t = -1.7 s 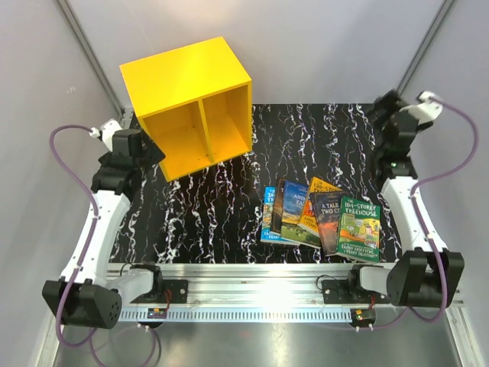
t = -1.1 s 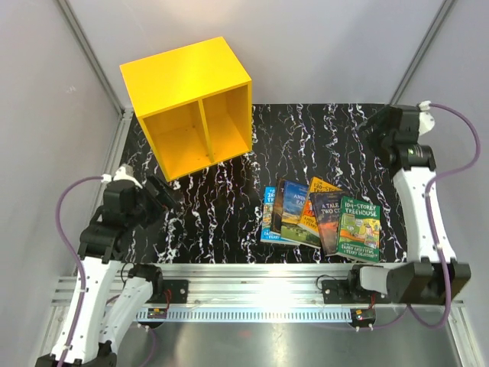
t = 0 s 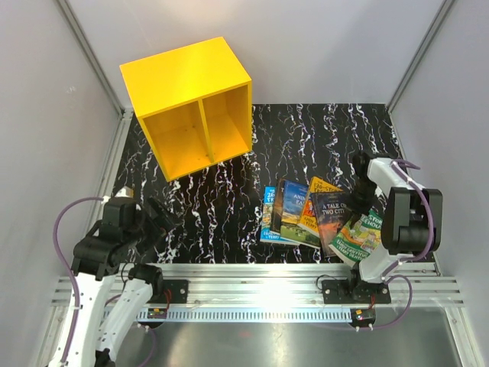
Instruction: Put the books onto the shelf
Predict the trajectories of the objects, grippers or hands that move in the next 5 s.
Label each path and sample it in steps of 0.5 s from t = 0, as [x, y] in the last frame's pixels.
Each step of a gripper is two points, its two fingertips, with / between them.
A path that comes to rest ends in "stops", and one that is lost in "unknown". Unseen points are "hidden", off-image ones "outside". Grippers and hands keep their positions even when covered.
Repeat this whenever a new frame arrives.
green 104-Storey Treehouse book: [359, 238] [324, 212] [302, 198] [300, 203] [298, 209] [296, 206] [293, 206] [292, 206] [287, 198] [287, 176] [280, 165]
dark A Tale of Two Cities book: [335, 223] [337, 221] [339, 221] [342, 222] [345, 224] [347, 224] [349, 224] stops
robot's left gripper: [160, 238]/[180, 221] [162, 230]/[183, 211] [193, 202]/[211, 190] [265, 184]/[281, 180] [273, 191]/[287, 188] [284, 202]/[298, 199] [272, 209]/[289, 207] [272, 208]/[290, 205] [268, 209]/[286, 204] [257, 192]/[268, 183] [263, 184]/[272, 174]
robot's right gripper: [349, 228]/[349, 228] [334, 210]/[334, 210] [293, 192]/[293, 192] [288, 190]/[289, 190] [289, 191]/[289, 191] [284, 182]/[284, 182] [308, 181]/[330, 196] [299, 204]/[313, 215] [299, 203]/[301, 206] [299, 179]/[301, 182] [291, 166]/[293, 170]

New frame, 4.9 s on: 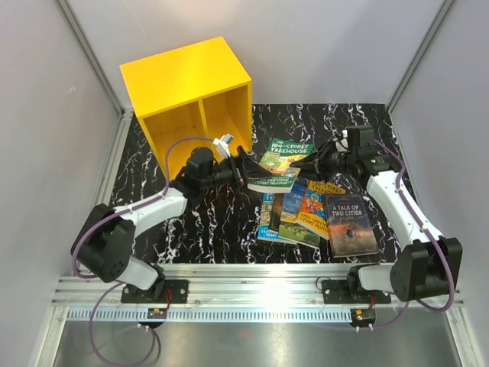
green 104-Storey Treehouse book: [280, 165] [278, 166] [275, 167] [260, 167] [226, 162] [198, 156] [197, 142] [195, 135] [195, 131] [197, 128] [198, 126]
robot's left gripper: [262, 184]/[271, 174] [270, 172]/[274, 166] [272, 174]/[271, 164] [268, 177]/[270, 174] [222, 203]/[228, 202] [200, 174]/[205, 173] [197, 150]/[203, 149] [192, 145]/[197, 145] [194, 143]/[199, 143] [197, 134]/[202, 133] [191, 130]/[205, 129]
robot's right gripper: [292, 167]/[294, 171] [290, 166]/[291, 170] [289, 169]/[289, 173] [284, 170]/[287, 186] [291, 172]/[307, 191] [295, 201]/[313, 219] [296, 216]/[314, 234] [296, 227]/[313, 244] [295, 236]/[311, 254] [293, 235]/[307, 252] [291, 236]/[302, 253]

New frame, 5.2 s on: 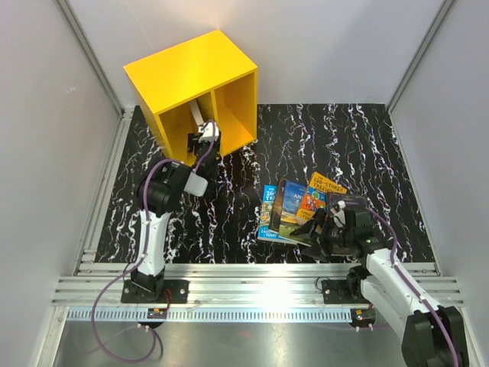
green 104-Storey Treehouse book: [199, 125] [207, 128] [210, 132] stops
dark A Tale of Two Cities book: [351, 225] [351, 225] [351, 225] [351, 225] [351, 225] [351, 225] [351, 225] [351, 225] [351, 226] [341, 230] [326, 228]
orange 130-Storey Treehouse book: [322, 205] [322, 205] [321, 205] [321, 205] [321, 205] [320, 205] [319, 205] [319, 205] [319, 205] [311, 197] [299, 176]
blue and green Animal Farm book: [301, 214] [301, 214] [301, 214] [301, 214] [301, 214] [301, 214] [301, 214] [301, 214] [301, 214] [295, 210] [279, 200]
dark brown paperback book: [292, 209] [292, 209] [292, 209] [292, 209] [292, 209] [292, 209] [292, 209] [292, 209] [292, 209] [288, 206] [276, 197]
light blue 26-Storey Treehouse book: [280, 214] [280, 214] [280, 214] [280, 214] [280, 214] [279, 214] [279, 214] [279, 214] [279, 214] [274, 212] [261, 201]
robot's left gripper: [192, 134]/[208, 133] [203, 139]/[226, 137] [225, 124]/[254, 121] [225, 139]/[256, 135] [195, 178]/[222, 171] [194, 192]/[221, 185] [218, 191]/[243, 188] [226, 200]/[250, 197] [211, 217]/[233, 212] [205, 223]/[228, 216] [219, 219]/[243, 214]
robot's right gripper: [291, 235]/[302, 251] [291, 230]/[302, 246] [294, 218]/[305, 233] [297, 189]/[316, 202] [301, 203]/[321, 210] [300, 204]/[318, 209] [293, 167]/[305, 172] [321, 190]/[345, 202] [323, 219]/[342, 231] [326, 225]/[326, 225] [268, 178]/[286, 187]

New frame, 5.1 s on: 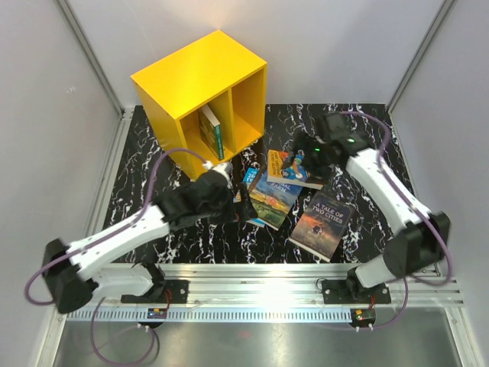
dark A Tale of Two Cities book: [322, 226] [322, 226] [320, 226] [320, 226] [321, 222] [321, 219] [317, 216] [311, 209] [306, 212] [298, 219] [297, 219]
orange 130-Storey Treehouse book: [296, 169] [296, 169] [296, 169] [296, 169] [297, 168] [297, 168] [294, 166] [288, 159] stops
blue and green Animal Farm book: [274, 196] [272, 196] [272, 197] [272, 197] [272, 197] [272, 197] [268, 196] [260, 195] stops
dark brown paperback book: [272, 194] hidden hidden hidden hidden hidden hidden [258, 193] stops
light blue 26-Storey Treehouse book: [257, 197] [256, 197] [256, 197] [256, 197] [256, 197] [256, 197] [253, 198] [246, 198] stops
robot's left gripper: [232, 218]/[257, 216] [281, 210]/[304, 210] [290, 213]/[312, 213] [297, 221]/[319, 221] [298, 225]/[320, 222] [300, 226]/[321, 222] [294, 224]/[316, 220] [293, 228]/[313, 221] [308, 213]/[311, 195] [311, 215]/[314, 196] [311, 214]/[314, 195]
robot's right gripper: [284, 168]/[307, 180] [327, 221]/[343, 239] [329, 234]/[339, 246] [330, 236]/[338, 244] [329, 195]/[344, 213] [339, 213]/[355, 230] [331, 211]/[336, 221] [327, 192]/[327, 192] [320, 211]/[320, 211] [319, 213]/[321, 218] [318, 211]/[321, 217]

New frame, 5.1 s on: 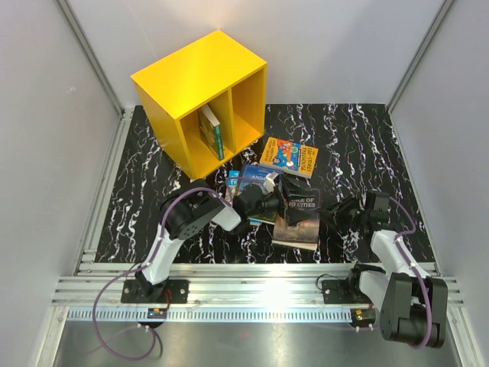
dark A Tale of Two Cities book: [297, 219] [299, 217] [301, 215] [306, 214] [311, 213] [316, 220] [320, 227] [319, 227] [305, 218] [241, 171] [210, 153]
blue and green Animal Farm book: [258, 194] [259, 194] [260, 194] [266, 196] [271, 197] [273, 197] stops
robot's left gripper: [311, 214]/[314, 195] [311, 215]/[313, 195] [299, 216]/[302, 196] [291, 217]/[301, 203] [303, 220]/[305, 205] [305, 227]/[307, 213] [308, 230]/[314, 218] [308, 234]/[311, 233] [302, 221]/[305, 220] [247, 188]/[252, 188] [208, 172]/[213, 172]
robot's right gripper: [317, 210]/[320, 216] [306, 218]/[307, 221] [310, 208]/[310, 208] [319, 185]/[319, 185] [308, 206]/[308, 206] [315, 229]/[316, 231] [310, 243]/[321, 261] [311, 243]/[322, 259] [329, 201]/[343, 217] [326, 183]/[343, 201] [321, 193]/[341, 208]

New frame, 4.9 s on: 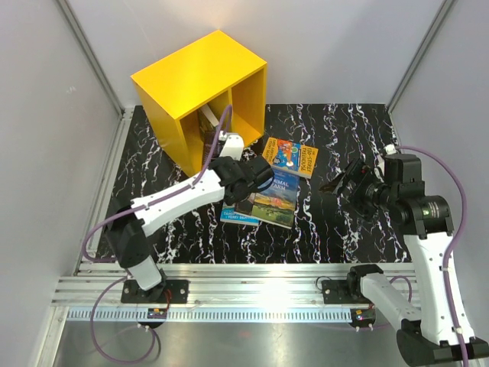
dark A Tale of Two Cities book: [212, 154] [206, 149] [209, 138] [212, 127] [198, 135] [190, 144] [196, 141] [198, 138] stops
robot's left gripper: [211, 176]/[216, 175] [198, 165]/[203, 164] [215, 139]/[218, 139] [201, 132]/[205, 132] [187, 136]/[191, 135] [192, 161]/[196, 159] [211, 156]/[215, 154] [199, 142]/[203, 141] [200, 148]/[206, 146] [195, 156]/[218, 150] [210, 142]/[235, 136]
robot's right gripper: [322, 189]/[341, 205] [316, 214]/[336, 229] [314, 230]/[333, 245] [308, 233]/[325, 248] [303, 234]/[318, 250] [302, 227]/[317, 241] [301, 233]/[316, 247] [301, 231]/[315, 246] [300, 234]/[314, 249] [300, 233]/[313, 248] [299, 229]/[312, 244]

